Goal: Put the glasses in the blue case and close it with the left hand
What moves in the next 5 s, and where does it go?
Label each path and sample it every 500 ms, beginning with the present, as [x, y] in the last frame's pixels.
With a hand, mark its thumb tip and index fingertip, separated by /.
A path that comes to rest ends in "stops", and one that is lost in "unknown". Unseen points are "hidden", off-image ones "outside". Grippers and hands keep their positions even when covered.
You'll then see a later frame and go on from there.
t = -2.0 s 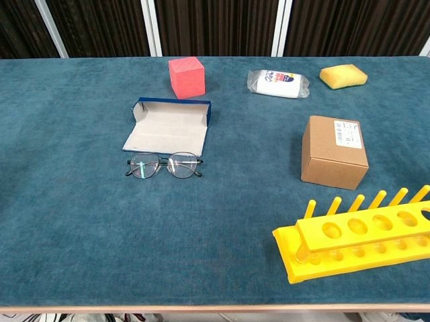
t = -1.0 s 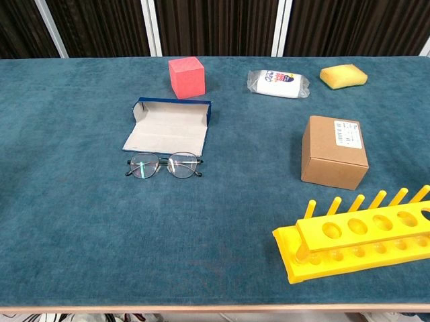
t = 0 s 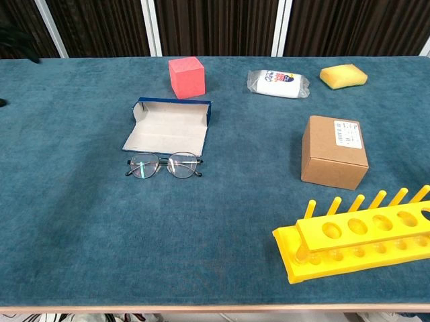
wire-frame glasses: [164, 166] [164, 166] [164, 166] [164, 166] [164, 166] [164, 166] [162, 165] [161, 163] [157, 162] [154, 158] [151, 141]
left robot hand: [5, 102]/[38, 62] [110, 126]/[130, 112] [141, 147]/[148, 141] [152, 163]/[157, 150] [161, 164]/[164, 153] [163, 164]/[165, 155] [162, 163]/[163, 154] [160, 160]/[163, 154] [157, 160]/[159, 154] [152, 156]/[156, 150] [148, 140]/[151, 134]

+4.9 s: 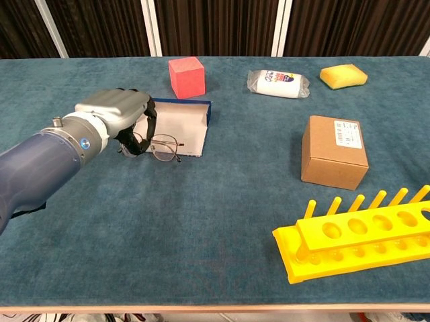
wire-frame glasses: [149, 146] [159, 121] [161, 122] [163, 121] [166, 117] [170, 115] [171, 119] stops
left robot hand: [146, 145]/[149, 140] [155, 120]/[158, 114] [159, 123]/[162, 117] [162, 124]/[165, 118] [164, 121]/[167, 114] [168, 120]/[171, 111] [169, 121]/[173, 104] [154, 110]/[155, 88] [143, 134]/[156, 104] [143, 142]/[158, 111] [157, 145]/[170, 115]

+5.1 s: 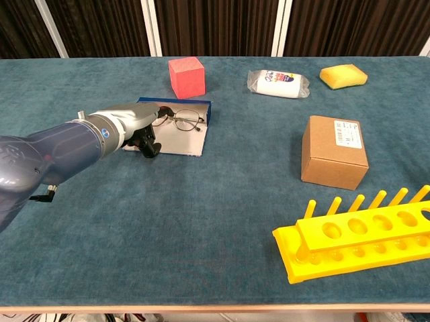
left robot hand: [160, 146]/[173, 115] [163, 144]/[175, 115] [160, 146]/[172, 116] [162, 142]/[173, 113] [162, 139]/[173, 110] [165, 138]/[175, 109] [164, 150]/[178, 110] [143, 164]/[163, 108] [145, 160]/[165, 111] [155, 159]/[172, 117] [158, 157]/[176, 114]

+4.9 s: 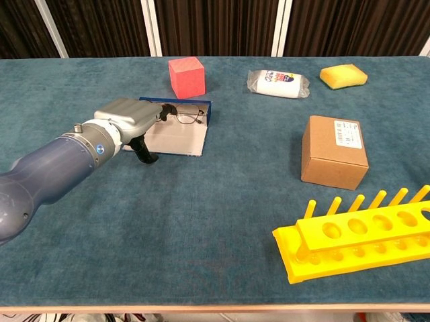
wire-frame glasses: [173, 113] [173, 113] [173, 111] [175, 108] [175, 107] [175, 107] [175, 107] [175, 107] [175, 109] [174, 112] [153, 125]
blue glasses case: [169, 126] [169, 125] [170, 122] [172, 115] [173, 111] [173, 111] [173, 111] [173, 111] [173, 115] [172, 118] [148, 126]
left robot hand: [157, 157]/[176, 114] [159, 156]/[176, 112] [159, 152]/[177, 110] [157, 140]/[177, 102] [162, 131]/[177, 105] [168, 130]/[178, 115] [166, 128]/[174, 117] [164, 128]/[169, 119] [161, 126]/[166, 116] [156, 127]/[162, 116] [126, 128]/[132, 121]

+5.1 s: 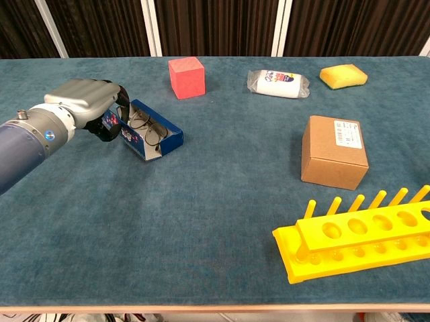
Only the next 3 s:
left robot hand: [119, 128]/[124, 122] [127, 118]/[133, 110] [138, 112]/[143, 105] [144, 111]/[148, 104] [147, 114]/[158, 87] [144, 105]/[158, 65] [77, 88]/[95, 38]

